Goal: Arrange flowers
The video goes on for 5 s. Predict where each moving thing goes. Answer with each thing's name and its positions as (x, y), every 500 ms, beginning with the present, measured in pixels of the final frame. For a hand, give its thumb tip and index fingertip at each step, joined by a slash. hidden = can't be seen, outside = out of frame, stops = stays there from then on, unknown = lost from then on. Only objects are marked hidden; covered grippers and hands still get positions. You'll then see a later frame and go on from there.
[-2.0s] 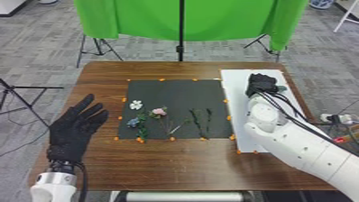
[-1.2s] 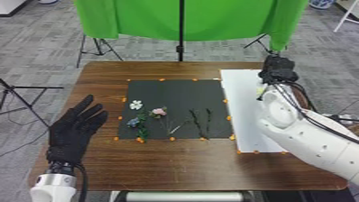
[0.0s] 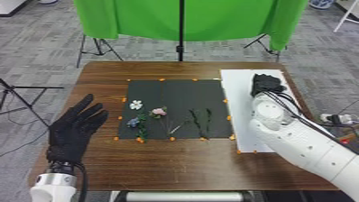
dark teal flower: (281, 88) (281, 88) (281, 88) (281, 88) hidden hidden hidden hidden hidden hidden (206, 104)
right black-gloved robot hand: (254, 94)/(258, 90) (236, 88)/(241, 84) (196, 95)/(199, 90) (179, 111)/(183, 107) (205, 99)/(211, 93) (230, 86)/(239, 79) (251, 76)/(262, 69) (255, 79)/(265, 73) (259, 82)/(267, 78) (254, 87)/(261, 84) (213, 102)/(217, 98)

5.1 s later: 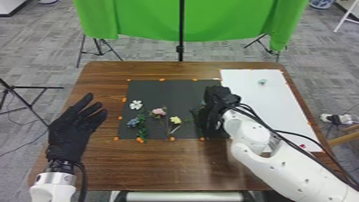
right black-gloved robot hand: (205, 105)/(209, 101) (203, 109)/(209, 102) (234, 91)/(242, 84) (249, 86)/(257, 79) (254, 89)/(262, 82) (259, 90)/(264, 85) (252, 86)/(258, 81) (249, 89)/(257, 82) (257, 99)/(264, 92) (256, 97)/(262, 92) (242, 100)/(247, 96)

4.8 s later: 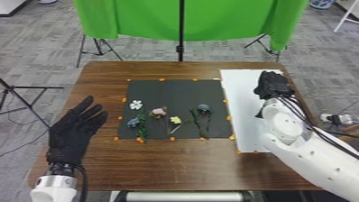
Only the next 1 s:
right black-gloved robot hand: (256, 91)/(261, 88) (222, 114)/(226, 110) (212, 118)/(219, 113)

